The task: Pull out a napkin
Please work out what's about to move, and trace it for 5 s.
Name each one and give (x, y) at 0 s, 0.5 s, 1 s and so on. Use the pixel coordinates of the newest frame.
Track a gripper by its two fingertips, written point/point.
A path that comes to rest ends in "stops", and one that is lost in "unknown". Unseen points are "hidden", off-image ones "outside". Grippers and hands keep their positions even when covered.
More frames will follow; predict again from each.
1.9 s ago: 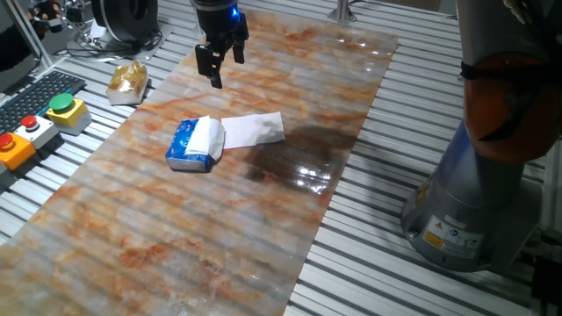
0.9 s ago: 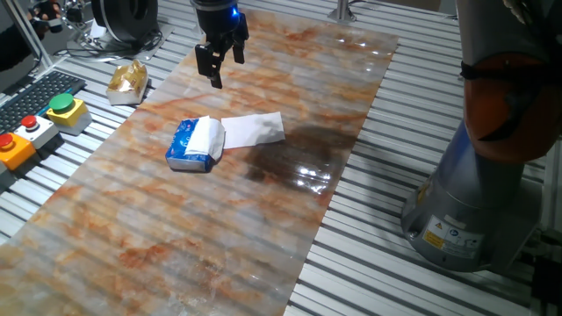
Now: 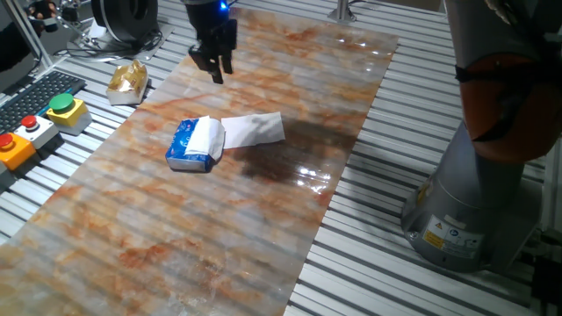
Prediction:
gripper: (220, 82)/(230, 71) (209, 81)/(211, 79) (207, 90)/(207, 90) (204, 92)/(204, 92) (204, 92)/(204, 92) (204, 92)/(204, 92) (203, 92)/(203, 92) (204, 92)/(204, 92) (203, 92)/(203, 92) (192, 100)/(199, 93) (184, 113)/(193, 106)

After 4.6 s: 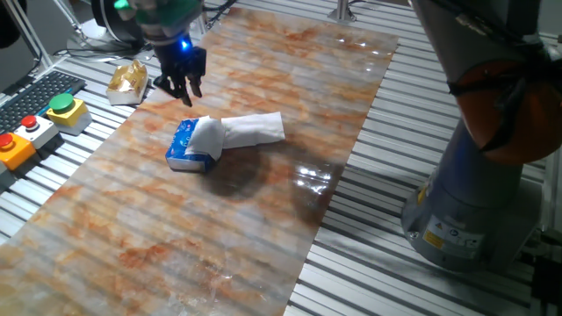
gripper: (189, 102)/(198, 94) (183, 117)/(192, 110) (189, 133)/(198, 126) (192, 137)/(200, 130) (192, 140)/(200, 133) (195, 138)/(198, 136) (191, 138)/(201, 130) (186, 146)/(207, 130) (191, 144)/(203, 135) (197, 140)/(198, 139) (195, 135)/(195, 135)

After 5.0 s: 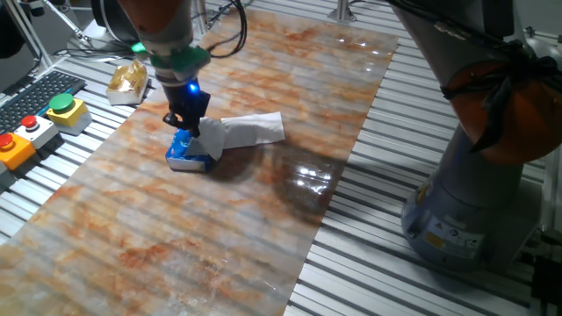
gripper: (194, 133)/(194, 133) (190, 135)/(196, 130) (188, 142)/(204, 130) (188, 145)/(209, 130) (193, 148)/(208, 136) (193, 147)/(206, 136) (199, 142)/(200, 141) (195, 136)/(195, 136) (193, 132)/(193, 132) stops

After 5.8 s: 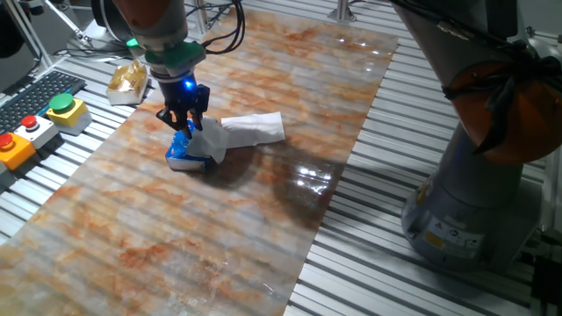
gripper: (188, 135)/(197, 129) (190, 142)/(199, 135) (192, 143)/(201, 137) (196, 142)/(200, 139) (198, 131)/(205, 126) (200, 126)/(208, 119) (202, 123)/(210, 116) (202, 124)/(210, 118) (203, 122)/(211, 116) (200, 128)/(213, 118) (202, 129)/(210, 123)

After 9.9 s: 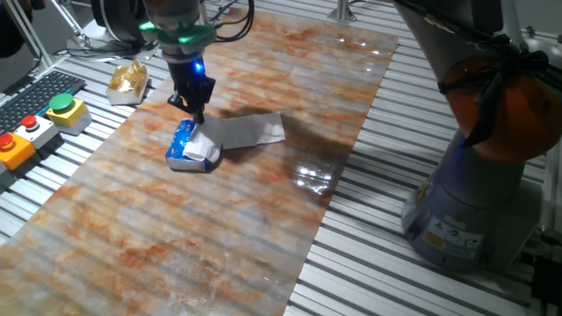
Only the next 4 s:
white paper napkin: (205, 138) (206, 131) (208, 124) (217, 111) (228, 103) (240, 108) (238, 139) stops
gripper: (199, 121)/(199, 121) (198, 115)/(198, 115) (200, 105)/(200, 105) (209, 93)/(209, 93) (221, 78)/(221, 78) (226, 78)/(229, 76) (216, 86)/(227, 77) (206, 95)/(210, 92) (203, 105)/(203, 105)

